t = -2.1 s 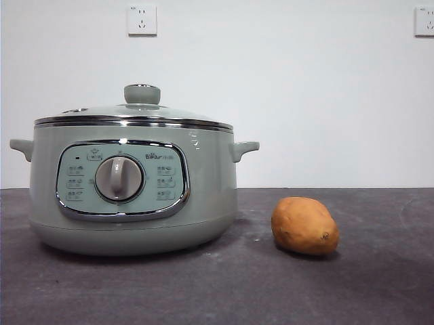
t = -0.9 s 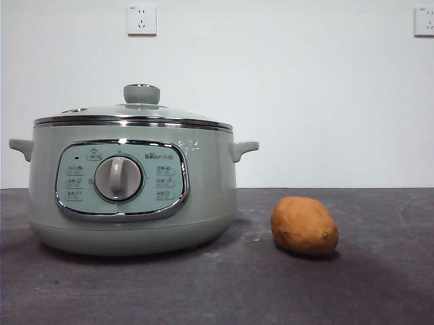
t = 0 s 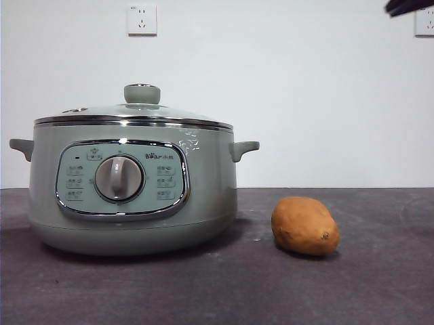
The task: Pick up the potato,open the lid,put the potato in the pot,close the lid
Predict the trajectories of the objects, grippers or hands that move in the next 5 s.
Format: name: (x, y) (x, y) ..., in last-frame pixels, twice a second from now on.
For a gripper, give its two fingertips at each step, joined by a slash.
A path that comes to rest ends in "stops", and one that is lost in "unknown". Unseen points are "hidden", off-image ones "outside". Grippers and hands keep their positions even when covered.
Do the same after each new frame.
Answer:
orange-brown potato: (304, 226) (304, 226) (305, 226) (314, 207) (335, 118) (366, 77) (360, 74) (302, 48) (192, 63) hidden hidden
glass pot lid with knob: (134, 112) (134, 112) (134, 112) (134, 112) (134, 112) (134, 112) (134, 110) (103, 59) hidden hidden hidden
left gripper: outside (24, 6)/(26, 1) outside (38, 6)/(46, 0) (54, 28)/(85, 0) (114, 84)/(152, 69) (124, 101)/(164, 98) (125, 97)/(162, 95) outside outside outside
right gripper: (386, 9)/(391, 16) (334, 35)/(377, 71) (266, 143)/(334, 158) (281, 217)/(344, 215) (301, 127)/(368, 125) (329, 88)/(404, 87) (324, 84)/(397, 84) (270, 49)/(330, 64) (166, 61)/(214, 79) (123, 116)/(170, 125) (118, 163)/(166, 167)

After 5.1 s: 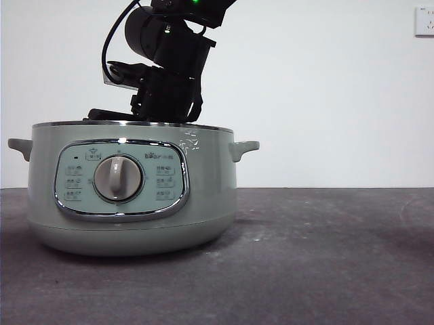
glass pot lid with knob: hidden (59, 3) (116, 73) (136, 103) (135, 110) stops
left gripper: outside outside (110, 54)/(149, 54) (130, 89)/(167, 88) (127, 100)/(165, 99) (127, 98)/(165, 97) outside outside (50, 81)/(56, 74) (12, 35)/(16, 29) outside
right gripper: (117, 172)/(165, 175) outside outside outside outside outside outside (378, 11)/(383, 17) (388, 45)/(393, 52) (391, 60)/(397, 67) (392, 60)/(397, 67)

